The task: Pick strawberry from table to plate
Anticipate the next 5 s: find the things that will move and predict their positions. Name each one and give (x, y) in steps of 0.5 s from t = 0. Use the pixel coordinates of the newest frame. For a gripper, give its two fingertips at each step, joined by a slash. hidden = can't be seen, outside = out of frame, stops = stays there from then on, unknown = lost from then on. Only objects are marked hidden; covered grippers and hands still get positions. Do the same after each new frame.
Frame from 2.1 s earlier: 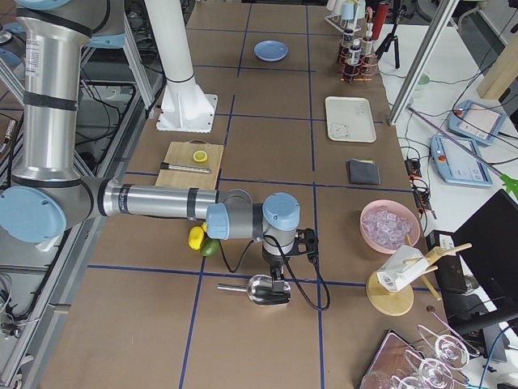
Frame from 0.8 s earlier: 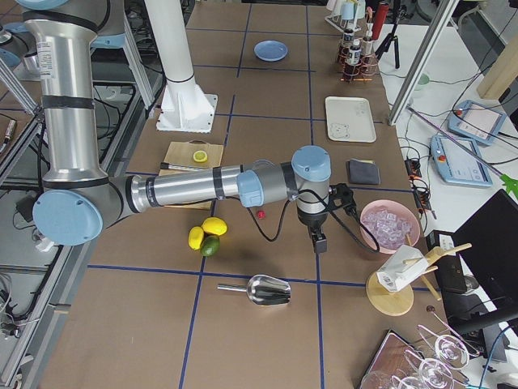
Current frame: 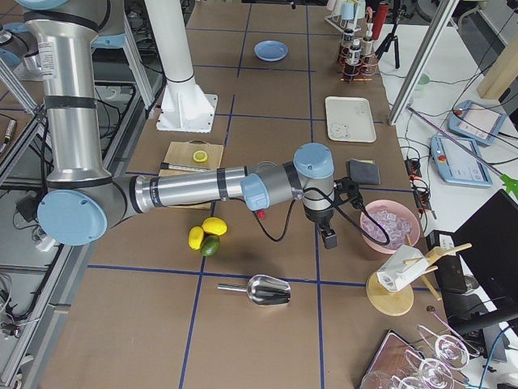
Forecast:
blue plate: (271, 51) (271, 51) (271, 51) (271, 51) (272, 58) (273, 77) (275, 97) (273, 108) (270, 114) stops
robot's left gripper: (301, 6)/(292, 11) (288, 22)/(284, 25) (280, 37)/(277, 40) (276, 45)/(274, 47) (275, 47)/(275, 48) (284, 55)/(284, 55) (287, 81)/(287, 81) (273, 105)/(273, 105) (274, 104)/(273, 106) (293, 70)/(287, 76) (318, 12)/(310, 21)
robot's right gripper: (317, 220)/(328, 245) (317, 221)/(328, 246) (317, 221)/(328, 246) (317, 221)/(328, 246) (316, 220)/(327, 245) (315, 218)/(326, 243) (315, 219)/(325, 244) (314, 219)/(325, 244) (315, 218)/(325, 244) (316, 209)/(327, 234) (314, 187)/(325, 210)

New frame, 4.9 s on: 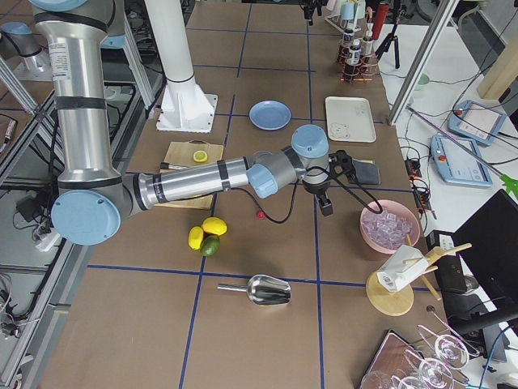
red strawberry: (261, 215) (261, 215) (261, 215) (261, 215) (261, 213) (260, 209) (260, 205) (265, 177) (275, 131) (277, 113) (273, 114)
robot's left gripper: (316, 22)/(308, 30) outside outside stops
robot's right gripper: (314, 190)/(325, 213) (310, 179)/(321, 201) (299, 172)/(307, 194) (278, 188)/(284, 208) (267, 204)/(272, 223) (263, 207)/(267, 221) (261, 208)/(264, 215) (276, 172)/(278, 179) (284, 121)/(285, 126) (275, 113)/(276, 116) (271, 116)/(272, 120)

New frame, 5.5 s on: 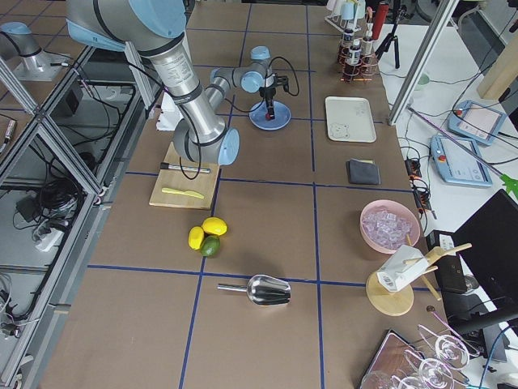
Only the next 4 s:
robot's right gripper: (272, 112)/(273, 119) (291, 108)/(294, 121) (311, 146)/(320, 161) (310, 198)/(321, 217) (280, 245)/(284, 269) (270, 244)/(271, 271) (270, 246)/(270, 273) stops

